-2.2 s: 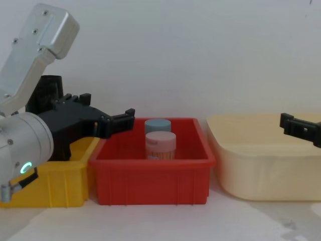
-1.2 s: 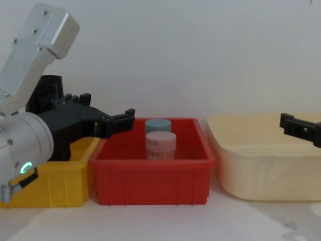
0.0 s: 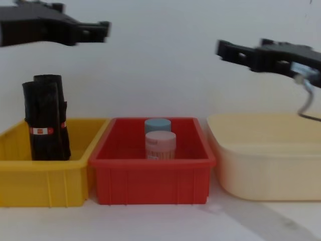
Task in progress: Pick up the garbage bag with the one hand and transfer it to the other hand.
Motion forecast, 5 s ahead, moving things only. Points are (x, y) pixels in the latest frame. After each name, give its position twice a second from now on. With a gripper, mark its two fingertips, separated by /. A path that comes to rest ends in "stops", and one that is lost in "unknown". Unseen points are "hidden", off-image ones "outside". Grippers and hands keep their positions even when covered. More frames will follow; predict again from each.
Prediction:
left gripper: (105, 32)/(59, 12) (41, 56)/(0, 38) (36, 85)/(0, 69) (40, 94)/(0, 80) (48, 98)/(9, 88) (59, 101)/(20, 93) (71, 103)/(29, 97) (75, 104)/(32, 98) (74, 104)/(35, 98) (71, 103)/(39, 98) (69, 103)/(43, 98)
right gripper: (221, 49)/(264, 46) (143, 46)/(186, 44) (116, 69)/(157, 62) (115, 83)/(153, 75) (119, 96)/(156, 87) (124, 108)/(159, 99) (128, 120)/(161, 110) (134, 133)/(165, 121) (138, 140)/(166, 128) (140, 143)/(164, 132) (142, 146)/(162, 136)

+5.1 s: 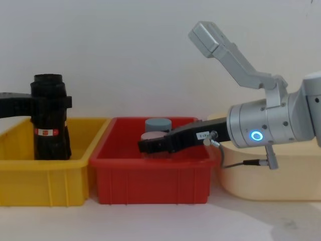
black garbage bag roll: (49, 131) (56, 101) (62, 71) (82, 34) (131, 2) (198, 0) (235, 0) (248, 0) (251, 0) stops
pink-lidded toothpick jar: (156, 158) (164, 132) (172, 106) (197, 74) (256, 45) (310, 66) (314, 130) (308, 144) stops
left gripper: (68, 102)/(44, 98) (73, 72)/(48, 68) (77, 41)/(52, 37) (80, 23)/(54, 19) outside outside outside outside outside outside outside
right gripper: (142, 147)/(162, 137) (150, 120)/(171, 110) (159, 93)/(179, 84) (185, 60)/(206, 51) (243, 32)/(267, 22) (304, 52)/(313, 44) outside outside (282, 29)/(318, 14) (263, 18)/(295, 5) (242, 13)/(272, 1)

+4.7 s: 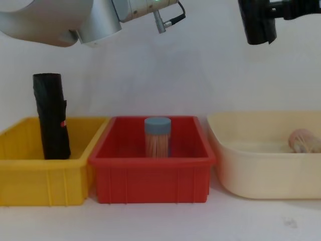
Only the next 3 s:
black garbage bag roll: (253, 0) (253, 0) (250, 0) (246, 0) (245, 0) (260, 10) (301, 64)
right gripper: (253, 12)/(284, 0) (234, 14)/(264, 1) (226, 17)/(255, 5) (225, 16)/(247, 7) (224, 16)/(245, 8) (239, 21)/(261, 13) (280, 39)/(302, 29)

